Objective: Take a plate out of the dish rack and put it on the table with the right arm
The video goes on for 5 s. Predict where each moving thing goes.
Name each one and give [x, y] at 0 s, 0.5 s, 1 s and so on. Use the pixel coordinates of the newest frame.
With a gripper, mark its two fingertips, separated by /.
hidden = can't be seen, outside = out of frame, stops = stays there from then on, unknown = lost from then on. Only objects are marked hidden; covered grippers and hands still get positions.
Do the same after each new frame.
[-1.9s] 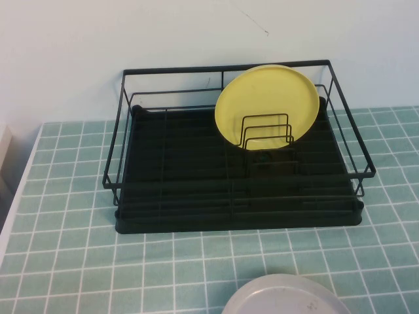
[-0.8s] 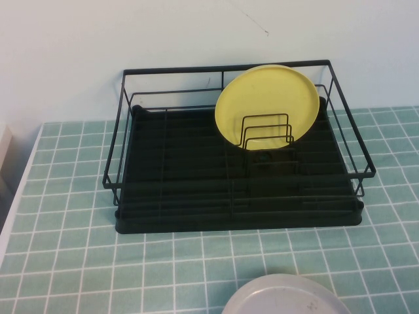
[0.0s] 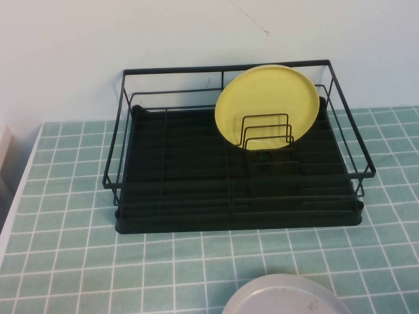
yellow plate: [267, 107] [267, 107] [267, 107] [267, 107] [267, 107] [267, 107] [267, 107] [264, 102] [281, 25] [392, 100] [367, 276]
robot's right gripper: outside outside outside outside [365, 50]/[381, 18] [313, 67]/[326, 42] [287, 84]/[299, 60] [287, 81]/[290, 75] outside outside outside

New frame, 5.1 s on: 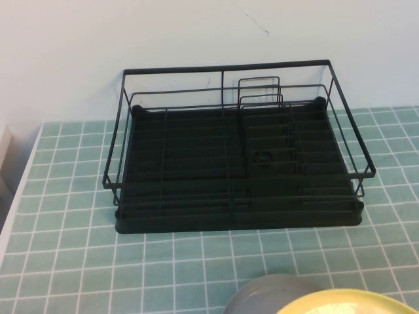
yellow plate: [354, 313] [333, 313] [317, 311] [302, 307] [289, 306] [289, 309] [289, 313] stops
robot's right gripper: outside outside [357, 297]/[361, 294] [344, 291]/[348, 288] [340, 295]/[344, 293] [336, 304]/[351, 294] [379, 300]/[386, 283] [407, 237]/[407, 237] outside outside outside

